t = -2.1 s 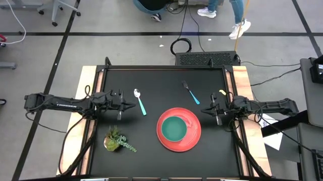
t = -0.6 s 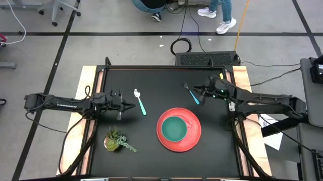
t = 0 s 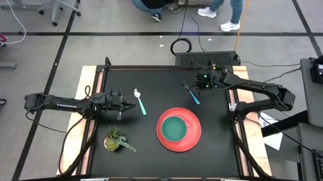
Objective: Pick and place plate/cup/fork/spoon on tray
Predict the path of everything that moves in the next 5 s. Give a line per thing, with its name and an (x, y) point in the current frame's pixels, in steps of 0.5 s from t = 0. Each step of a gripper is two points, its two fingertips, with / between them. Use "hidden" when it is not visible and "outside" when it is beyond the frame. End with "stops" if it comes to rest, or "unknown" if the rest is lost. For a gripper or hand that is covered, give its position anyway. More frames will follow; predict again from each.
fork with blue handle: (191, 93) (191, 93) (191, 93) (191, 93) (191, 93) (191, 93) (191, 93) (192, 93) (193, 90) (193, 86) (194, 87)

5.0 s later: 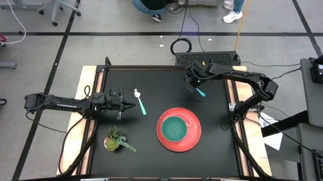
fork with blue handle: (194, 87) (193, 83) (194, 82) (192, 87) (194, 92) (196, 97) (195, 103) (196, 106) (197, 106) (198, 107) (197, 111)
right gripper: (193, 87)/(194, 85) (191, 84)/(193, 82) (193, 83)/(194, 81) (190, 87)/(191, 85) (192, 91)/(193, 89) (194, 96)/(194, 94) (193, 102)/(193, 100) (194, 105)/(194, 104) (195, 106)/(195, 104) (196, 106)/(196, 105) (195, 109)/(195, 107)

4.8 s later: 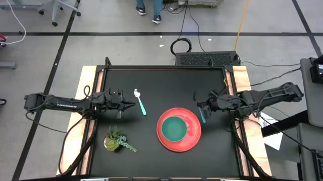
fork with blue handle: (199, 108) (194, 115) (190, 120) (191, 121) stops
right gripper: (197, 106)/(197, 104) (192, 114)/(192, 112) (188, 118)/(188, 116) (189, 119)/(188, 117) (189, 119)/(189, 117) (187, 121)/(187, 119) stops

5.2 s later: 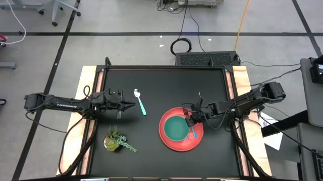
right gripper: (189, 122)/(188, 119) (190, 123)/(188, 118) (190, 123)/(188, 118) (191, 122)/(189, 117) (194, 115)/(193, 111) (194, 111)/(194, 108) (195, 110)/(195, 109) (196, 110)/(196, 109) (198, 111)/(198, 110) (203, 104)/(203, 103) (206, 104)/(206, 103)

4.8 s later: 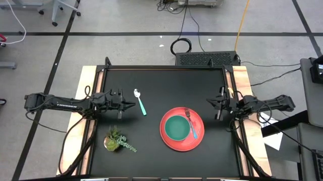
left gripper: (136, 104)/(136, 103) (136, 104)/(136, 103) (137, 95)/(137, 94) (139, 93)/(139, 91) (140, 93)/(141, 92) (134, 93)/(140, 90) (137, 98)/(146, 95) (139, 99)/(147, 97) (140, 100)/(148, 99) (139, 102)/(147, 100) (138, 104)/(146, 100)
right gripper: (206, 100)/(206, 99) (205, 110)/(205, 109) stops

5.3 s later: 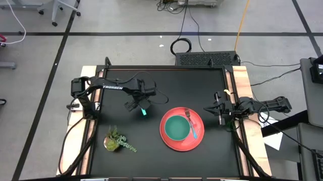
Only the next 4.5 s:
spoon with teal handle: (140, 102) (140, 102) (140, 102) (140, 102) (140, 102) (140, 102) (140, 102) (145, 101) (152, 100) (157, 98)
left gripper: (137, 106)/(145, 101) (136, 106)/(145, 102) (137, 107)/(145, 104) (138, 106)/(145, 103) (137, 107)/(144, 104) (137, 107)/(143, 104) (139, 106)/(143, 104) (146, 105)/(148, 103) (153, 103)/(155, 100) (158, 100)/(159, 98)

